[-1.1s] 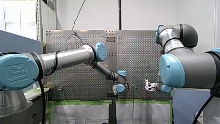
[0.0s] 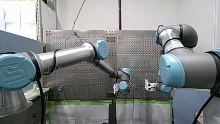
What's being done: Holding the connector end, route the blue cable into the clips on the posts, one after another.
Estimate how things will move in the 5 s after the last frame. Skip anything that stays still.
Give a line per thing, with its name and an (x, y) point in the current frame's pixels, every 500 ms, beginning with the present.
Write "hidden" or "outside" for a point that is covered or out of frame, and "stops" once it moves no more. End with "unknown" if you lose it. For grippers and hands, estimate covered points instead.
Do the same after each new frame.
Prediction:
robot's left gripper: (129, 88) (133, 88) (136, 93) (137, 89) (137, 89) (137, 89) (137, 86) (135, 78) (132, 71) (128, 66) (126, 59)

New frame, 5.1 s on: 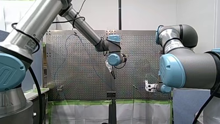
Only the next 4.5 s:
blue cable: (94, 66) (94, 66) (97, 65) (99, 64) stops
robot's left gripper: (125, 58) (120, 54) (115, 52) (109, 52) (104, 61) stops
robot's right gripper: (149, 87) (151, 86) (154, 80) (154, 71) (153, 64) stops

